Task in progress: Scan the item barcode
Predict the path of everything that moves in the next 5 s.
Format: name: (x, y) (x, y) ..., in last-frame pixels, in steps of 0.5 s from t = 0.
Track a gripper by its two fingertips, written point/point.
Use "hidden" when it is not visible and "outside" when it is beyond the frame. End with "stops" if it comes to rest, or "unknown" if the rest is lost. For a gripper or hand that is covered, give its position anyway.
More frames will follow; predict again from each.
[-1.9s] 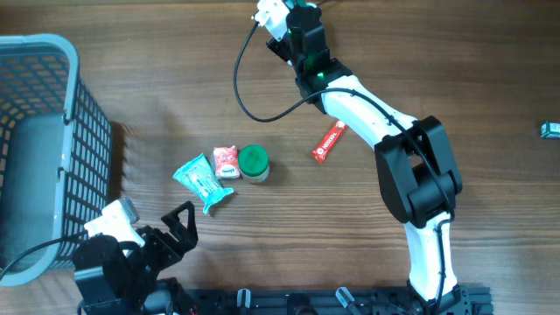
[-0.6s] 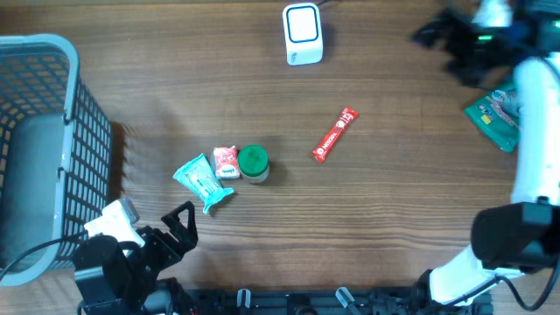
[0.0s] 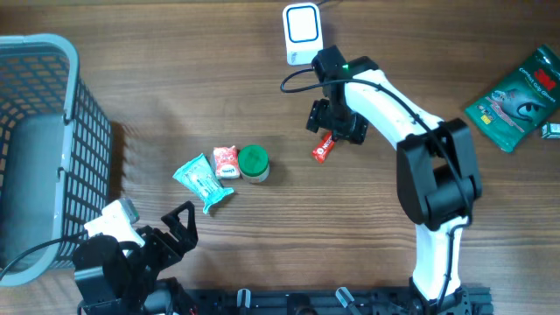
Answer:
red stick sachet: (335, 135) (338, 146) (263, 114) (242, 115) (222, 110) (222, 114) (241, 87) (273, 40) (336, 53) (434, 77) (481, 88)
robot's right gripper: (319, 130)/(350, 139) (339, 148)/(339, 148) (262, 120)/(261, 119) (233, 108)/(233, 107) (218, 112)/(218, 112) (218, 113)/(218, 112) (233, 112)/(233, 113) (273, 32)/(273, 32) (290, 47)/(291, 47) (469, 54)/(471, 59) (390, 78)/(408, 109)

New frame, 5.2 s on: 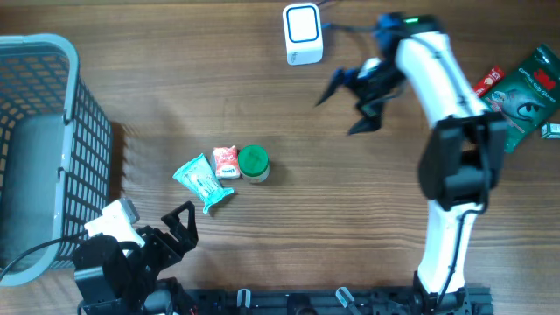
green-lidded jar: (254, 164) (248, 159) (252, 152) (251, 152) (273, 153) hidden hidden hidden hidden hidden hidden
robot's right gripper: (314, 107)/(345, 133) (228, 154)/(269, 155) (234, 151)/(274, 150) (233, 145)/(271, 154) (249, 159)/(275, 165) (275, 157)/(300, 165) (280, 133)/(306, 133) (288, 25)/(316, 26) (290, 8)/(317, 9) (319, 23)/(347, 24) (494, 104)/(521, 121)

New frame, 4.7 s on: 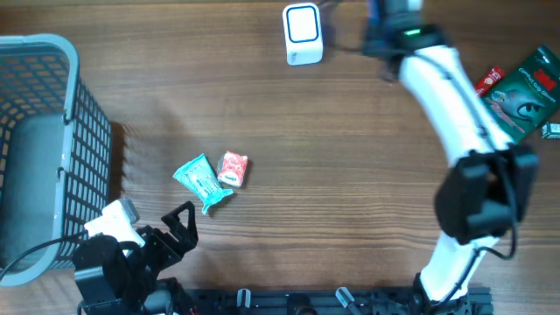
small pink tissue pack: (233, 169) (233, 169) (233, 169) (233, 169) (233, 171) (233, 172) (252, 170) (297, 165) (296, 165) (290, 126) (303, 44)
robot's right gripper: (387, 44)/(417, 49) (534, 138)/(554, 161) (558, 134)/outside (405, 56)/(440, 85) (244, 151)/(274, 127) (214, 168)/(232, 144) (230, 157)/(234, 154) (314, 153)/(316, 154) (302, 169)/(304, 170) (290, 114)/(291, 115) (312, 7)/(313, 8)

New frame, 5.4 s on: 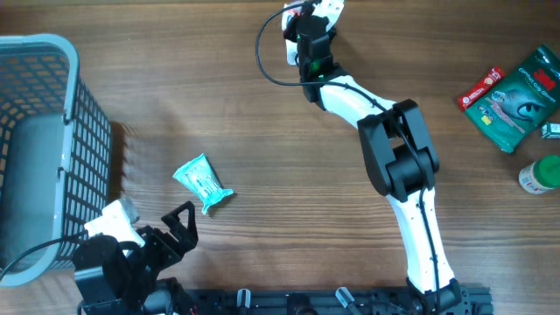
small pink tissue pack: (297, 16) (301, 11) (375, 36) (466, 67) stops
teal wipes packet: (202, 182) (202, 182) (202, 182) (202, 182) (202, 182) (202, 182) (246, 173) (318, 158) (345, 156) (360, 158) (376, 160)
robot's right gripper: (307, 4)/(308, 4) outside outside (457, 44)/(494, 55) (332, 55)/(354, 59) (206, 197)/(231, 176) (209, 190)/(217, 185) (314, 157)/(315, 158) (321, 168)/(322, 169) (344, 158)/(364, 170) (378, 162)/(401, 167)

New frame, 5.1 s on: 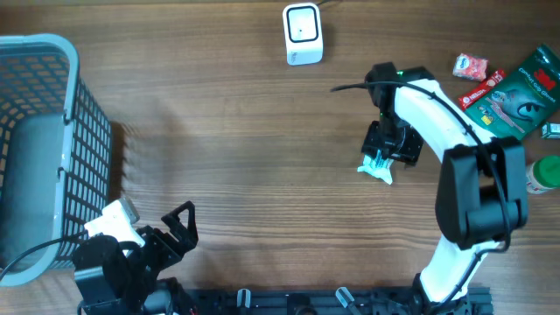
teal wipes packet: (379, 160) (382, 163) (386, 165) (358, 160) (288, 143) (244, 134) (239, 137) (240, 137) hidden hidden hidden
robot's right gripper: (377, 158)/(406, 165) (345, 145)/(382, 152) (381, 154)/(391, 156) (314, 138)/(315, 138) (260, 119)/(260, 119) (241, 133)/(240, 132) (238, 136)/(238, 134) (249, 138)/(250, 137) (306, 71)/(308, 70) (320, 34)/(321, 32) (311, 36)/(313, 35)

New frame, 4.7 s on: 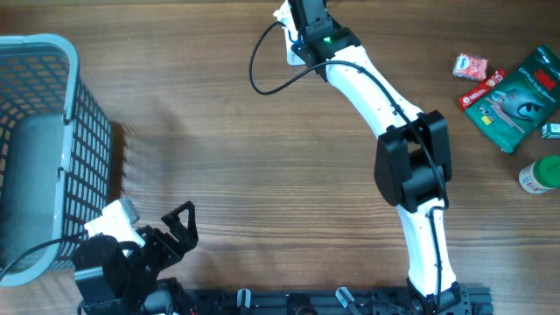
green 3M glove pouch: (516, 98) (516, 98) (516, 98) (547, 105) stops
red stick sachet: (481, 88) (481, 88) hidden (512, 109) stops
teal wipes packet: hidden (343, 77) (456, 114) (499, 127) stops
robot's right gripper: (316, 32)/(318, 30) (340, 66)/(342, 65) (454, 101)/(456, 101) (476, 62)/(514, 84) (531, 60)/outside (536, 149)/outside (463, 164)/(533, 149) (428, 155)/(481, 146) (414, 158)/(460, 157) stops

